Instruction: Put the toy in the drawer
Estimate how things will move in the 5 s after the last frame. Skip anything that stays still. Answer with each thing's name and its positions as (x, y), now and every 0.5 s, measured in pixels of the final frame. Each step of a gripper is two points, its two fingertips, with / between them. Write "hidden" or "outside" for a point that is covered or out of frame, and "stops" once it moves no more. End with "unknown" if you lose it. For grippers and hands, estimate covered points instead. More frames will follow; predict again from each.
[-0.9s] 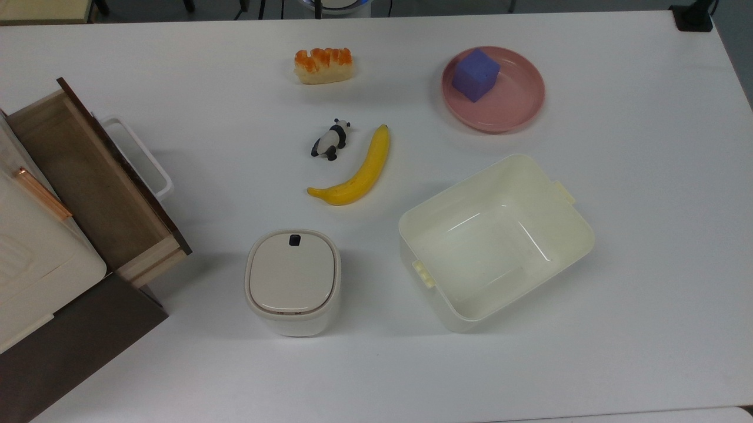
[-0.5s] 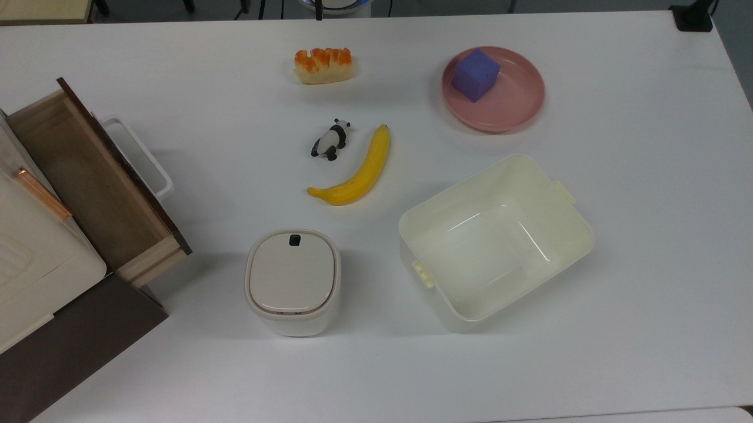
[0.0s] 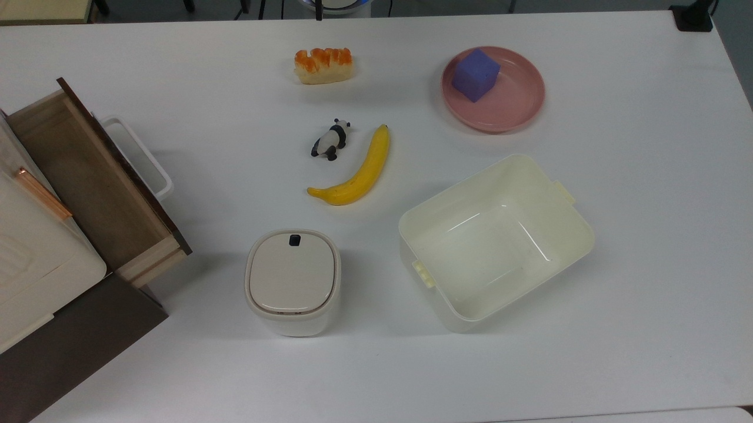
gripper: (249, 9)/(316, 15) (249, 9)/(316, 15) (250, 10)/(316, 15) (250, 12)/(316, 17) (251, 20)/(316, 25) (254, 35)/(318, 39) (258, 48)/(320, 52) (269, 65)/(326, 70) (282, 88)/(334, 98) (304, 118)/(349, 133) (318, 139)/(348, 149)

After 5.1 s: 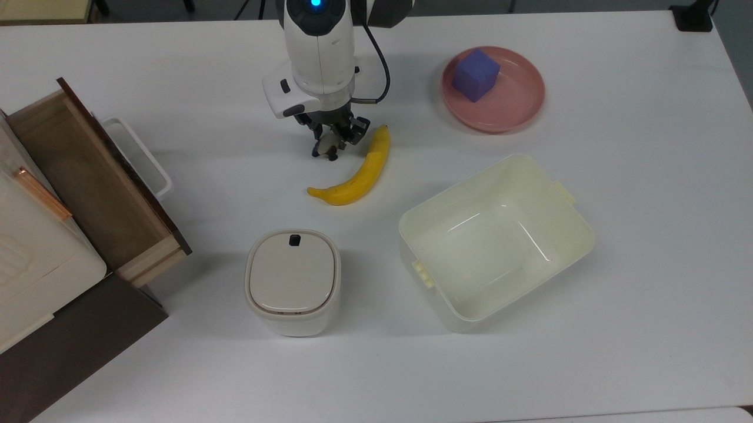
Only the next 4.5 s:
black and white panda toy: (331, 140) (329, 137) (305, 128) (239, 125) (150, 131) (89, 149) (80, 208) (93, 198) stops
gripper: (321, 140)/(345, 149) (325, 141)/(341, 147) (302, 127)/(322, 130) (219, 122)/(242, 120) (141, 134)/(165, 130) (78, 147)/(104, 144) (68, 150)/(123, 144) (157, 153)/(222, 152) (235, 94)/(300, 100) (260, 59)/(325, 69)

